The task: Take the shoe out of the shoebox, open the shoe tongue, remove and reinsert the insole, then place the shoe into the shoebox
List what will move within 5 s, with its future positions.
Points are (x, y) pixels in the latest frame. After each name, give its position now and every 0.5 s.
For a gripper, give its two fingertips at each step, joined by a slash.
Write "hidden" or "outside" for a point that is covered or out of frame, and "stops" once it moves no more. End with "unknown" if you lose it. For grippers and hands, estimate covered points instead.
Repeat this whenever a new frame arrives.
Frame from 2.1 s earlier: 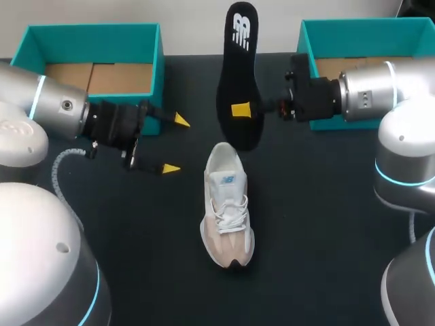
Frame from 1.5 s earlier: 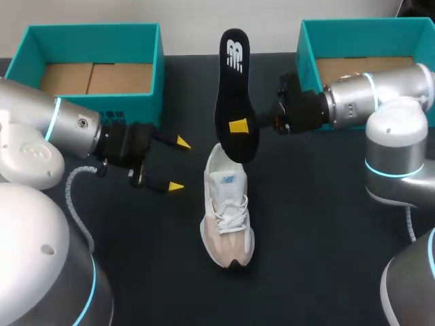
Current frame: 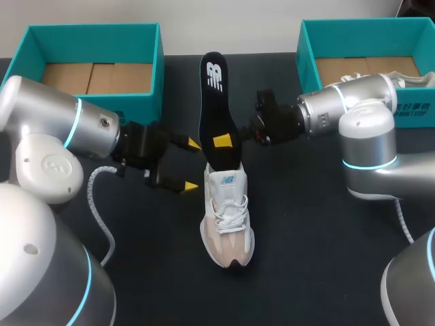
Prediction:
black insole with white logo: (220, 118) (220, 132) (220, 149) (220, 156) (223, 156) (223, 156) (223, 168) (222, 179) (226, 179) (225, 187) (225, 195)
robot's right gripper: (214, 146)/(214, 146) (215, 158)/(215, 158) (214, 177)/(214, 176) (216, 182)/(216, 181) (212, 178)/(212, 174) (214, 164)/(214, 161) (216, 174)/(216, 174) (214, 184)/(214, 184) (215, 170)/(215, 170) (215, 186)/(215, 186) (212, 184)/(213, 183)

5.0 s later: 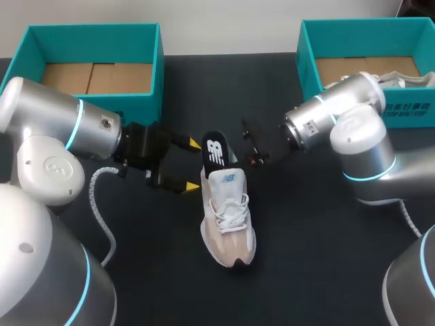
black insole with white logo: (225, 195) (226, 196) (228, 205) stops
robot's left gripper: (199, 156)/(197, 189) (199, 156)/(197, 189) (199, 156)/(197, 189) (199, 156)/(197, 189) (199, 156)/(197, 189) (199, 156)/(197, 189) (199, 156)/(197, 189) (199, 156)/(197, 189) (199, 156)/(197, 189) (179, 140)/(173, 174) (152, 116)/(143, 150)
robot's right gripper: (212, 184)/(213, 183) (213, 173)/(213, 172) (217, 188)/(217, 188) (216, 184)/(217, 183) (216, 168)/(217, 166) (216, 164)/(216, 164) (211, 165)/(212, 163) (211, 150)/(212, 147) (227, 143)/(228, 142) (230, 147)/(230, 147) (229, 154)/(229, 154)

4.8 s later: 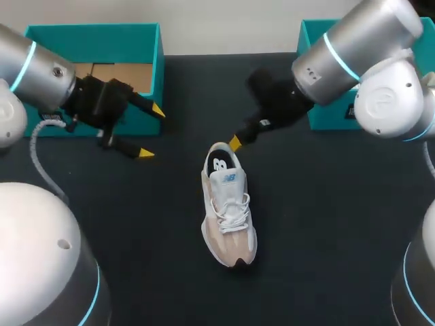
robot's left gripper: (162, 123)/(153, 157) (138, 106)/(130, 142) stops
robot's right gripper: (232, 151)/(232, 151) (222, 157)/(222, 157) (223, 158)/(223, 158) (218, 176)/(218, 176) (221, 180)/(221, 180) (224, 189)/(224, 189) (218, 175)/(218, 175) (219, 181)/(219, 181) (220, 176)/(220, 176) (221, 181)/(221, 181) (226, 188)/(226, 188)

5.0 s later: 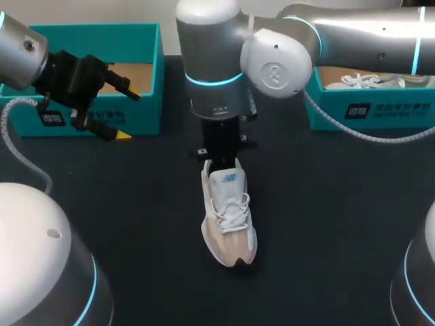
robot's right gripper: (226, 188)/(226, 188) (213, 195)/(237, 193) (207, 196)/(243, 194) (209, 193)/(248, 191) (212, 193)/(243, 191) (228, 187)/(229, 187) (226, 191)/(234, 190) (224, 200)/(234, 199) (221, 178)/(236, 175) (206, 172)/(235, 152) (221, 161)/(236, 132)

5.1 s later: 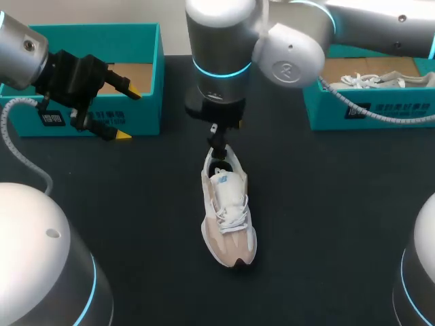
white and beige sneaker: (228, 206) (228, 206) (228, 206) (235, 180) (242, 153) (248, 126) (277, 102) (328, 76) (360, 64) (372, 60) (423, 41)
robot's right gripper: (222, 161)/(234, 132) (226, 168)/(222, 139) (223, 164)/(221, 152) (226, 161)/(226, 156) (237, 110)/(237, 105) (247, 77)/(246, 72) (258, 67)/(257, 63) (328, 34)/(327, 30) (349, 28)/(348, 24) (369, 22)/(369, 18) (417, 11)/(416, 7)

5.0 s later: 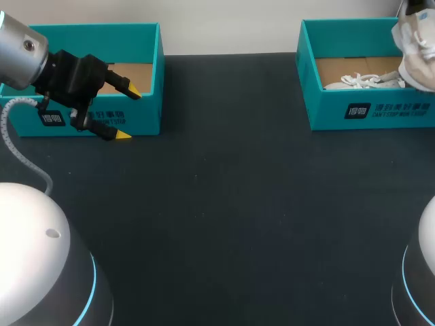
white and beige sneaker: (423, 41) (412, 34) (401, 27) (389, 18) (384, 12) (378, 11) (376, 14) (377, 29) (377, 42) (375, 49) (372, 56)
robot's right gripper: (417, 11)/(416, 7) (429, 7)/(430, 4) outside outside outside (434, 5)/outside (433, 8)/outside (432, 24)/outside (429, 40)/(434, 38) (426, 48)/(431, 47) (421, 55)/(425, 54)

